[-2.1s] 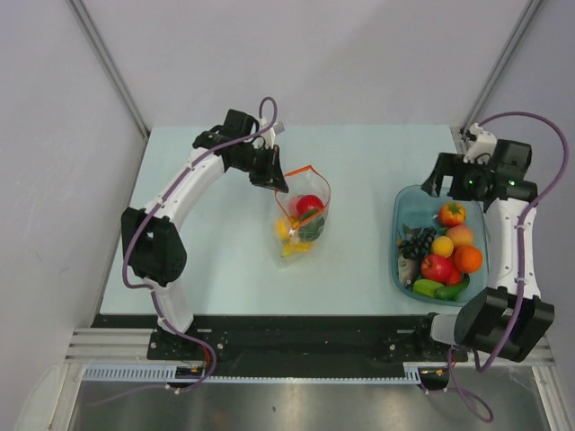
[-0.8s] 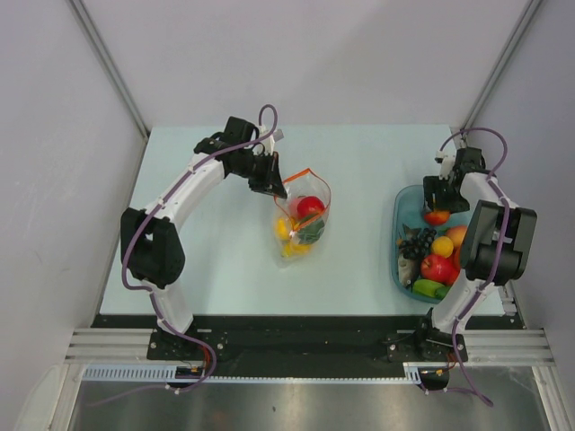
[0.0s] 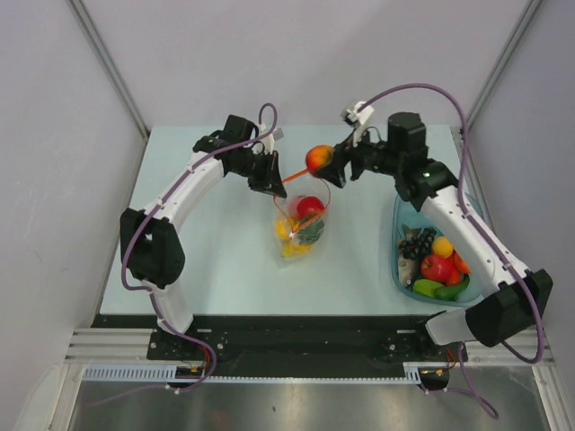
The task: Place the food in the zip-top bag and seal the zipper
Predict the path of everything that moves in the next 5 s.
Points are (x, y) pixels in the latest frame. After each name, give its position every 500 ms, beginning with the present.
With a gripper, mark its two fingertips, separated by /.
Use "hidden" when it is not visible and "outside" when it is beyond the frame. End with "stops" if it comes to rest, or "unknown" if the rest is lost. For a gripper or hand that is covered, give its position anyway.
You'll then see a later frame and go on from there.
orange-red tomato: (320, 160) (305, 195) (301, 192) (294, 203) (295, 219) (300, 231) (300, 229) (296, 235) (292, 240) stops
red apple: (309, 208) (309, 209) (310, 211) (309, 210) (302, 211) (296, 212) (296, 209) (293, 214) (289, 219) stops
dark green round vegetable: (311, 229) (310, 231) (310, 231) (313, 231) (318, 228) (321, 223) (320, 222) stops
yellow toy produce: (291, 239) (291, 239) (291, 239) (292, 242) (306, 234) (322, 222) (323, 222) (319, 227) (313, 237) stops
robot's left gripper: (286, 196)/(286, 196) (285, 194)/(285, 194) (285, 194)/(285, 194) (281, 199)/(282, 199) (276, 212)/(276, 212) (271, 209)/(287, 223) (298, 228)/(291, 255) (298, 239)/(298, 239) (300, 238)/(300, 238) stops
robot's right gripper: (316, 170)/(331, 153) (291, 202)/(306, 177) (339, 179)/(362, 167) (316, 205)/(325, 196) (316, 168)/(316, 168) (297, 204)/(297, 204) (296, 193)/(296, 193) (286, 200)/(286, 200) (323, 193)/(329, 181) (351, 231)/(357, 216) (333, 227)/(336, 215)

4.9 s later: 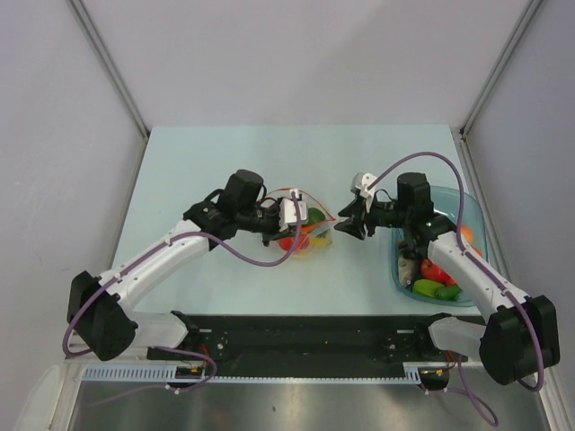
dark green round vegetable: (315, 221) (320, 228) stops
yellow toy produce: (313, 238) (315, 245) (317, 249) (317, 248) (316, 248) (313, 249) stops
robot's left gripper: (300, 233)/(300, 233) (298, 226)/(298, 238) (317, 207)/(317, 243) (310, 208)/(310, 246) (330, 212)/(329, 249) (328, 208)/(327, 229) (325, 219)/(325, 219) (321, 215)/(321, 215) (320, 215)/(320, 215) (333, 201)/(334, 216) (339, 209)/(339, 224)
robot's right gripper: (334, 227)/(338, 214) (335, 218)/(335, 218) (333, 221)/(333, 221) (333, 221)/(333, 220) (333, 221)/(333, 221) (333, 226)/(333, 226) (333, 232)/(334, 221) stops

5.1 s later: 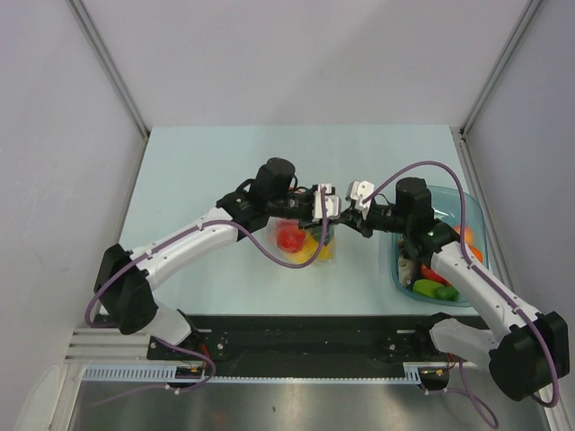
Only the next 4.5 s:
clear zip-top bag with orange zipper: (302, 230) (306, 231) (310, 232) (313, 225) (307, 206) (301, 187) (295, 206) (294, 224) stops
orange-red tomato: (290, 238) (297, 238) (305, 238) (307, 229) (303, 210) (299, 191) (292, 220) (291, 241) stops
red apple: (287, 224) (293, 224) (300, 223) (302, 213) (297, 196) (291, 179) (282, 199) (279, 220) stops
dark green round vegetable: (322, 232) (328, 229) (334, 227) (336, 219) (331, 200) (325, 182) (313, 207) (313, 232) (314, 238) (314, 238)
yellow toy produce: (310, 249) (315, 248) (320, 248) (321, 240) (315, 223) (309, 206) (307, 197) (306, 205) stops
pink peach: (278, 236) (283, 237) (288, 238) (289, 232) (283, 216) (276, 199) (273, 198) (273, 204) stops
robot's left gripper: (340, 209)/(339, 223) (337, 213)/(337, 214) (315, 207)/(315, 207) (276, 203)/(276, 204) (261, 198)/(261, 199) (251, 161)/(251, 162) (245, 225)/(246, 225) (248, 260)/(249, 262) (241, 209)/(255, 240) (224, 139)/(250, 150)
robot's right gripper: (334, 218)/(334, 218) (337, 216)/(337, 216) (349, 212)/(349, 212) (361, 210)/(361, 210) (361, 203)/(361, 203) (347, 164)/(347, 164) (332, 209)/(332, 209) (336, 264)/(336, 253) (348, 239)/(360, 206) (388, 164)/(417, 151)

